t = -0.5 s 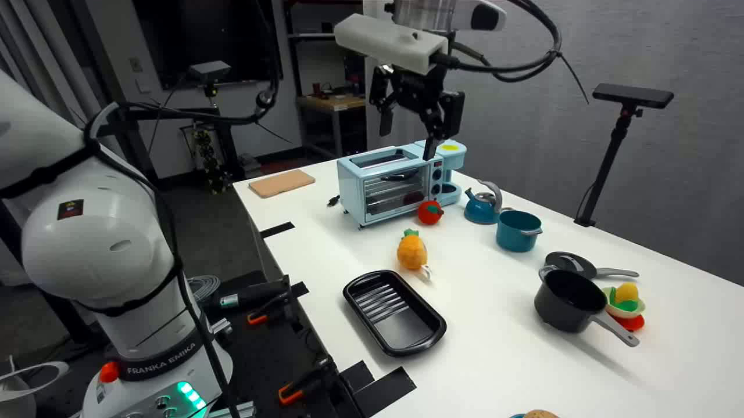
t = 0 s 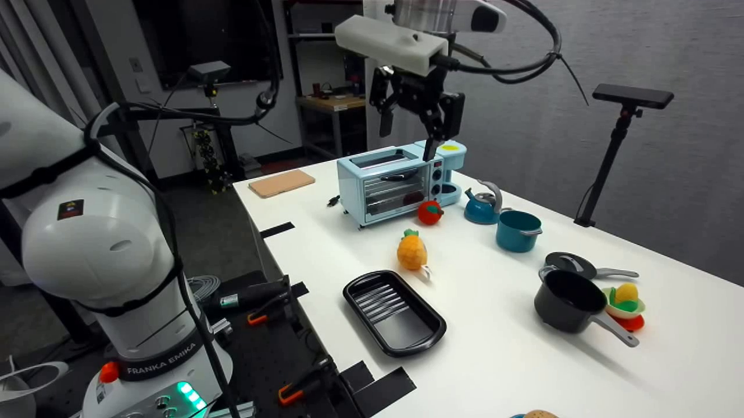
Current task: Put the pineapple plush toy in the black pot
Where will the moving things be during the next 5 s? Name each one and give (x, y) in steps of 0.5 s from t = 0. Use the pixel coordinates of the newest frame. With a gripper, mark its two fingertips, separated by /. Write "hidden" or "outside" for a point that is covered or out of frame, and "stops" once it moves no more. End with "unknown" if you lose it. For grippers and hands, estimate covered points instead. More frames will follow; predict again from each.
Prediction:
gripper: (429, 159)/(388, 138) (429, 159)/(388, 138) (431, 159)/(390, 138) (438, 169)/(397, 149) (436, 208)/(397, 187) (427, 225)/(390, 205) (427, 225)/(390, 205) (431, 225)/(394, 210) (426, 230)/(392, 217) (433, 242)/(402, 232) (433, 249)/(403, 238)

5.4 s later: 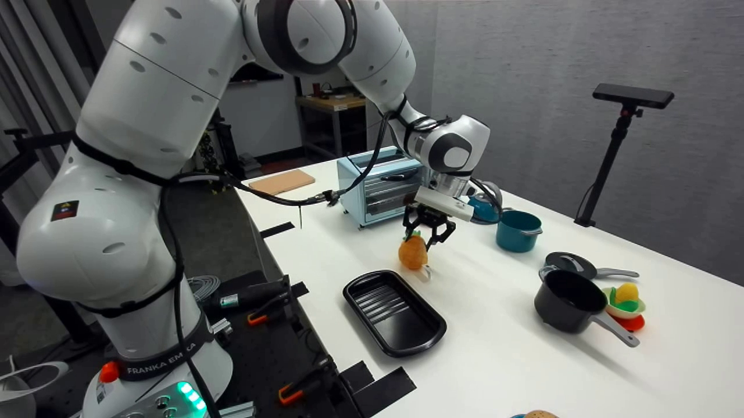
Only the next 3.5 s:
pineapple plush toy: (413, 251) (445, 237) (495, 223) (541, 227) (562, 243) (582, 259) (582, 264) (579, 288)
gripper: (426, 250)/(408, 242) (451, 236)/(445, 233) (502, 219)/(497, 217) (547, 222)/(543, 220) (585, 240)/(580, 238) (590, 257)/(583, 253) (606, 254)/(577, 239) (610, 240)/(570, 224)

